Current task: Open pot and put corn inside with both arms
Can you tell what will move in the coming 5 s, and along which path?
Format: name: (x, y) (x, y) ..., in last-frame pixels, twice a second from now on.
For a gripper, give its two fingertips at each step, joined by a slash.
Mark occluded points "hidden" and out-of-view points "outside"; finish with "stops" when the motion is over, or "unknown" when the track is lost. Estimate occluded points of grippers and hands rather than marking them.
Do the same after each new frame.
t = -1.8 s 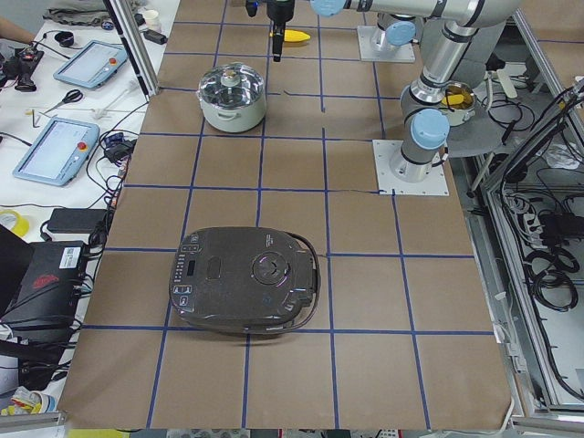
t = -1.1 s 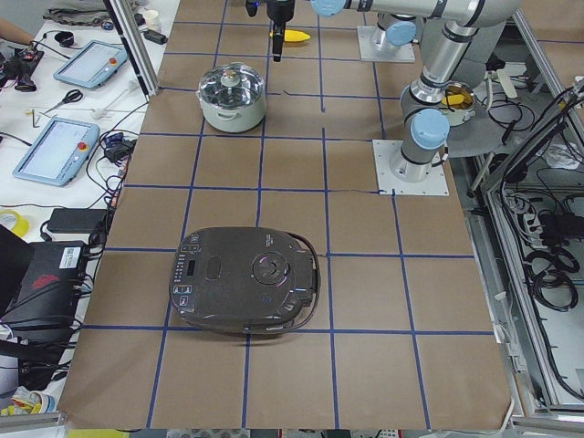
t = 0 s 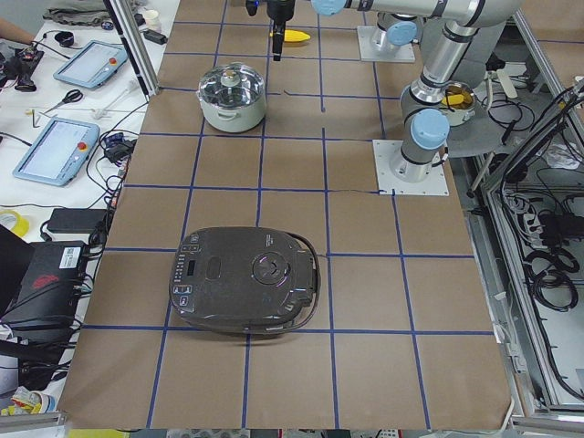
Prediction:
robot's left gripper: (276, 63)/(278, 45) (277, 64)/(278, 45) (277, 64)/(278, 45) (277, 63)/(278, 45) (277, 63)/(278, 44) (277, 63)/(278, 44) (277, 63)/(278, 44) (277, 63)/(278, 44) (277, 64)/(278, 45) (269, 67)/(270, 48) (254, 69)/(254, 51)
robot's right gripper: outside outside outside outside outside outside outside (279, 9)/outside (283, 32)/(287, 20) (285, 44)/(288, 32) (287, 49)/(290, 38)

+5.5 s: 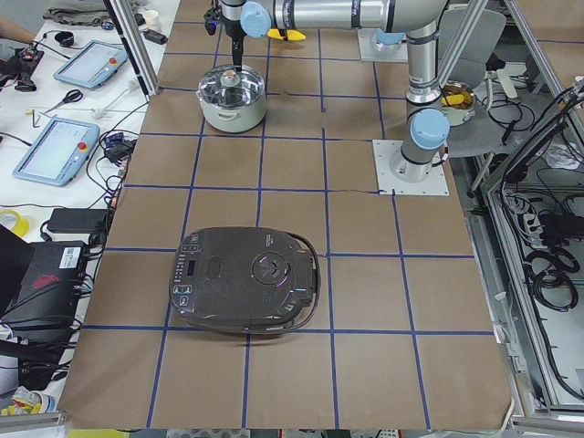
glass pot lid: (231, 84) (231, 84) (231, 84) (228, 82) (226, 81) (231, 101) (242, 137) (252, 171) (255, 180) (256, 185) (256, 187)
yellow corn cob: (286, 35) hidden hidden hidden hidden hidden hidden (225, 60) (230, 84) (232, 96) (233, 101)
robot's left gripper: (239, 74)/(240, 57) (234, 86)/(235, 70) (231, 88)/(233, 74) (231, 84)/(232, 75) (229, 79)/(230, 70) (224, 93)/(225, 84) (233, 130)/(234, 120) (253, 172)/(253, 161) (257, 184)/(258, 173) (257, 187)/(258, 176) (253, 187)/(254, 168)
robot's right gripper: (284, 45)/(286, 40) (266, 32)/(267, 26) (256, 28)/(257, 23) (250, 26)/(250, 21) (244, 29)/(244, 24) (245, 36)/(244, 30) (232, 50)/(233, 44) (226, 72)/(226, 66) (229, 86)/(230, 76) (234, 76)/(234, 60) (244, 41)/(244, 25)

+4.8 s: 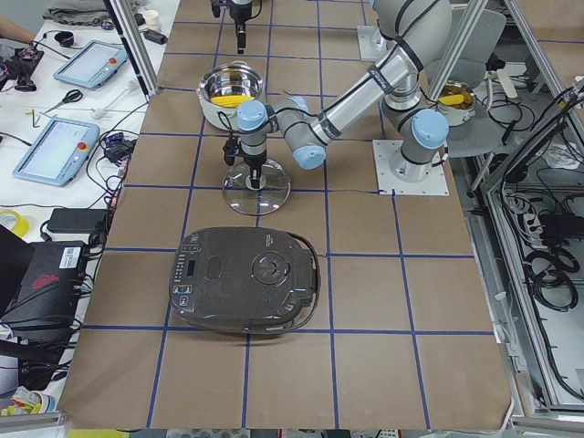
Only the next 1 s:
robot's left gripper: (256, 189)/(257, 173) (245, 160)/(247, 139) (244, 84)/(245, 65)
robot's right gripper: (241, 53)/(240, 36) (257, 16)/(257, 0) outside

